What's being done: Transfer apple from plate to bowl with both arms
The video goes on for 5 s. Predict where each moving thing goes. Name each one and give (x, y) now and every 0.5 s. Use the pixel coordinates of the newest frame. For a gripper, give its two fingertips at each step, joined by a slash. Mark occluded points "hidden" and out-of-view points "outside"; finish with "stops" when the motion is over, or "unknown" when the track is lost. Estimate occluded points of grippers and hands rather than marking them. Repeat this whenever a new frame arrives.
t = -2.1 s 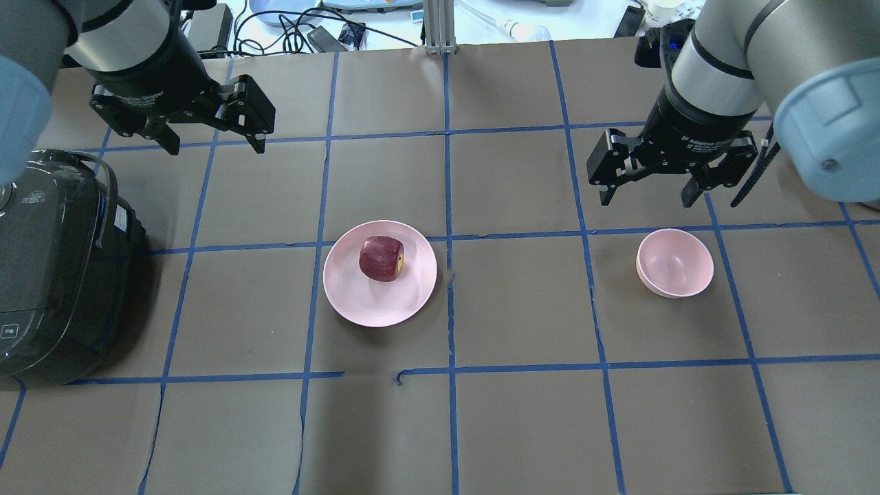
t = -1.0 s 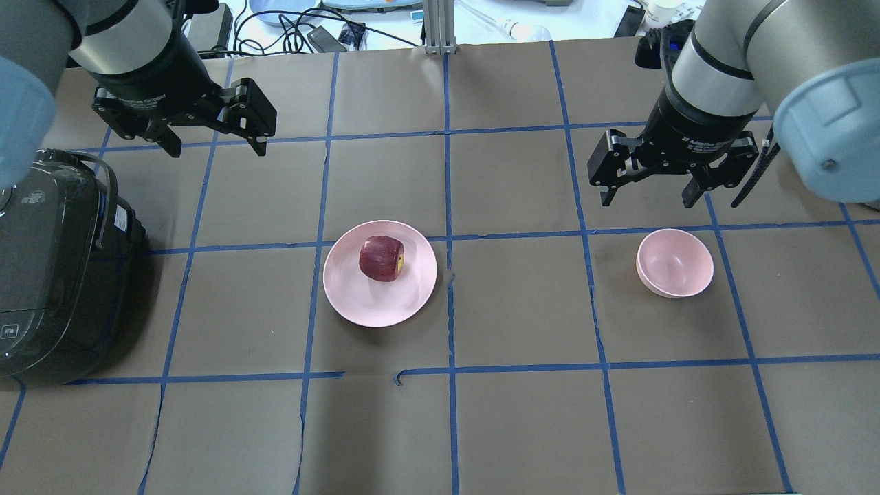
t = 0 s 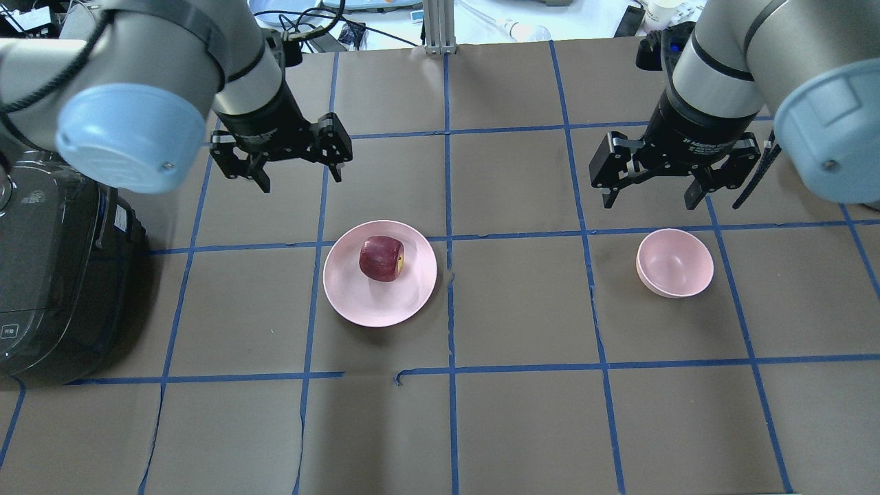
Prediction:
red apple: (382, 258) (382, 258) (384, 260) (386, 261) (386, 253) (396, 220) (427, 209) (462, 206) (468, 211) stops
small pink bowl: (675, 263) (675, 263) (675, 263) (675, 263) (675, 263) (675, 263) (675, 263) (675, 263) (670, 263) (658, 263) (629, 256)
robot's left gripper: (273, 189)/(338, 179) (335, 237)/(390, 228) (362, 248)/(413, 250) (368, 255)/(411, 261) (372, 250)/(407, 255) (377, 217)/(415, 215) (407, 205)/(446, 194) (441, 210)/(479, 194) (447, 215)/(485, 199) stops
robot's right gripper: (610, 202)/(686, 204) (611, 201)/(686, 204) (613, 202)/(688, 204) (614, 202)/(689, 204) (640, 188)/(715, 193) (699, 194)/(764, 198) (677, 236)/(731, 236) (668, 257)/(718, 258) (667, 263)/(713, 264) (681, 276)/(690, 277) (661, 261)/(664, 261)

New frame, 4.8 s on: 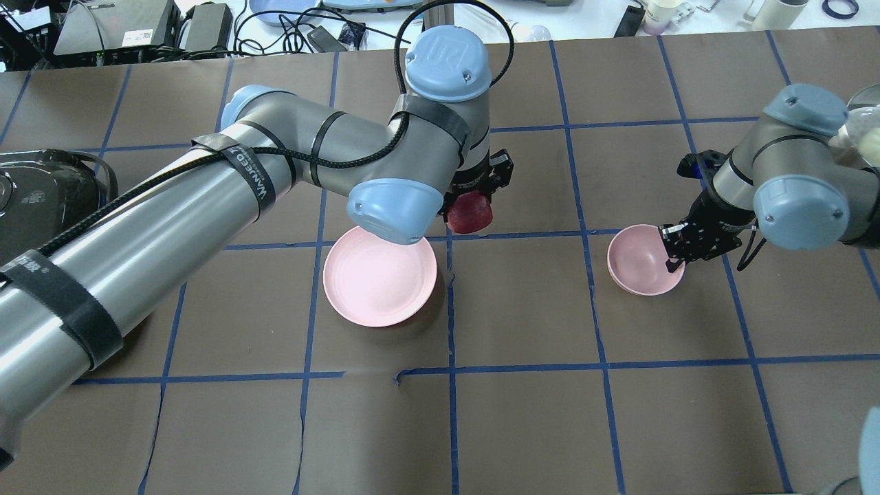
red apple: (469, 212) (469, 212) (469, 213) (469, 214) (473, 218) (505, 247) (522, 267) stops
small pink bowl: (646, 260) (595, 250) (567, 255) (542, 261) (520, 267) stops
robot's left gripper: (447, 216)/(485, 199) (447, 216)/(485, 199) (447, 216)/(485, 200) (447, 217)/(485, 201) (450, 221)/(487, 204) (485, 251)/(521, 233) (506, 274)/(539, 257) (501, 274)/(545, 255) (480, 223)/(532, 202) (430, 188)/(497, 168) (373, 200)/(451, 187)
robot's right gripper: (673, 268)/(676, 268) (624, 258)/(626, 259) (567, 272)/(570, 273) (547, 274)/(555, 277) (568, 238)/(616, 251) (652, 205)/(710, 218) (687, 177)/(755, 190) (690, 177)/(758, 191) (700, 149)/(773, 164) (656, 155)/(730, 164) (634, 158)/(709, 164)

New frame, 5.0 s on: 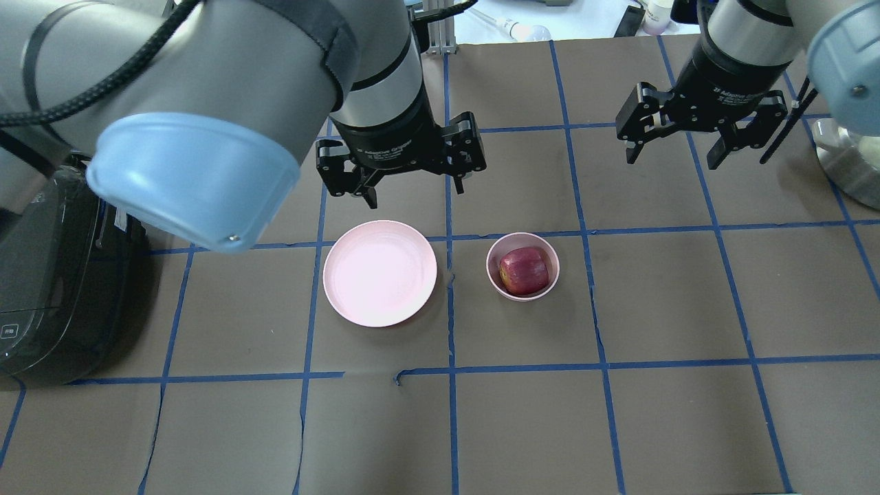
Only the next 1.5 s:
robot's left gripper: (378, 201)/(456, 186) (266, 164)/(344, 160) (207, 147)/(283, 148) (204, 149)/(280, 149)

